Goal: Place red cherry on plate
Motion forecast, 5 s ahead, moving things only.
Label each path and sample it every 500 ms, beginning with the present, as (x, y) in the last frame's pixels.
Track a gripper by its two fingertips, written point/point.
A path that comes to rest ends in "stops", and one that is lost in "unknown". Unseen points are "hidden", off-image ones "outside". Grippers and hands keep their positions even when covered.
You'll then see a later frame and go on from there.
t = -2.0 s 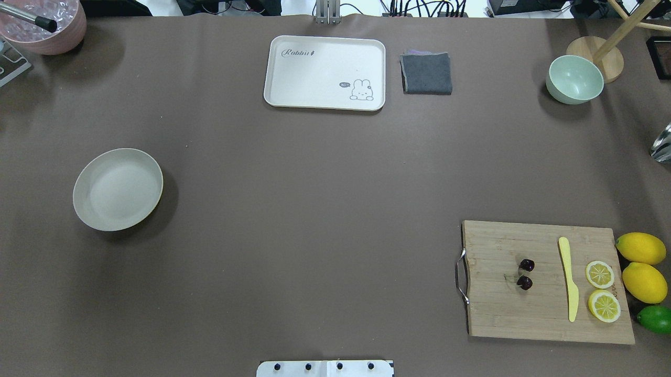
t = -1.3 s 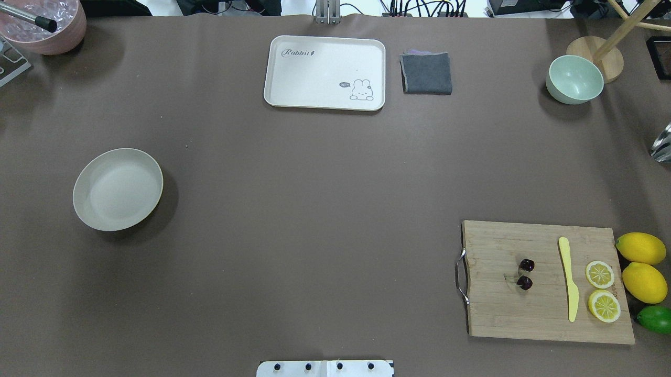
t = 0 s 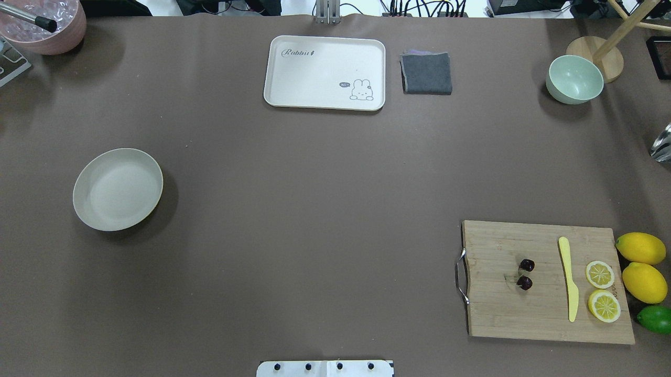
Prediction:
round cream plate: (117, 190) (117, 190) (117, 190) (117, 190) (117, 190) (118, 189) (124, 186) (132, 180) (185, 142) (264, 160) (312, 184)
robot's left gripper: outside (1, 156)/(40, 156) (44, 174)/(79, 172) (59, 178)/(92, 176) (62, 183)/(90, 181) (76, 187)/(97, 185) (88, 188)/(91, 187) (97, 177)/(99, 176) (144, 150)/(146, 149) (222, 173)/(224, 172) (273, 200)/(275, 199)

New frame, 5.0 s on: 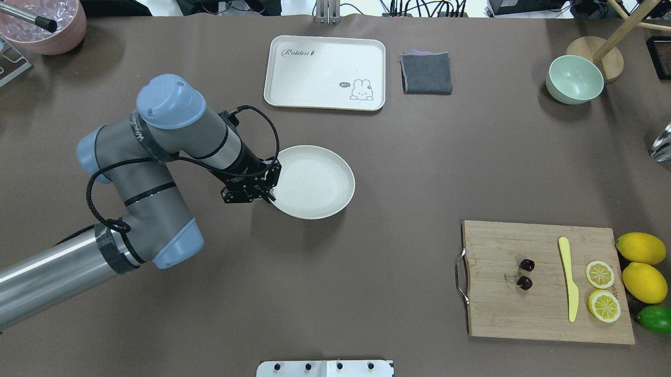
round cream plate: (310, 182) (339, 206) (342, 212) stops
robot's left gripper: (269, 198)/(271, 197) (306, 225)/(308, 223) (287, 226)/(310, 212) (208, 180)/(245, 162) (101, 146)/(142, 142) outside/(37, 126) outside outside outside stops
robot's right gripper: outside outside outside outside outside outside outside outside (638, 166)/outside (580, 199)/(618, 204) (545, 219)/(579, 227)

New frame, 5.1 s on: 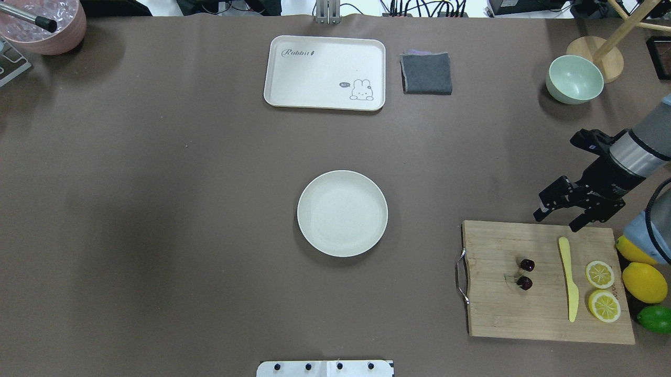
dark red cherry pair: (523, 274) (523, 274) (523, 274) (523, 274) (523, 274) (523, 274) (523, 274) (519, 266) (495, 239) (441, 204) (398, 209)
robot's right gripper: (538, 220)/(572, 229) (509, 239)/(542, 248) (506, 257)/(540, 267) (522, 263)/(557, 272) (521, 264)/(555, 271) (520, 265)/(550, 272) (525, 266)/(542, 270) (527, 261)/(534, 263) (498, 227)/(506, 229) (442, 189)/(451, 192) (381, 202)/(390, 205)

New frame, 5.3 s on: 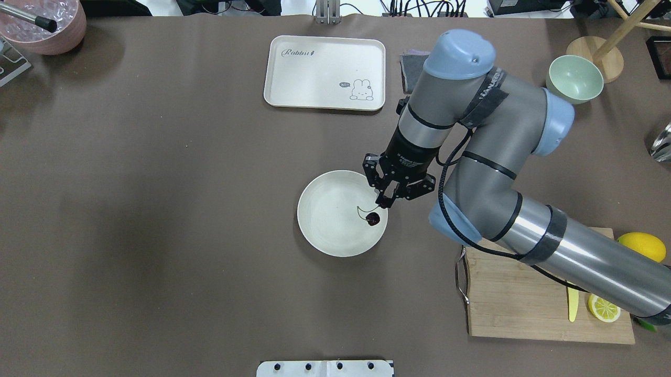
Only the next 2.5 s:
dark red cherry pair: (375, 212) (354, 217) stops
robot's right gripper: (364, 207)/(372, 211) (351, 209)/(367, 215) (377, 184)/(415, 198) (458, 159)/(501, 166) (563, 158)/(608, 155) (658, 173)/outside

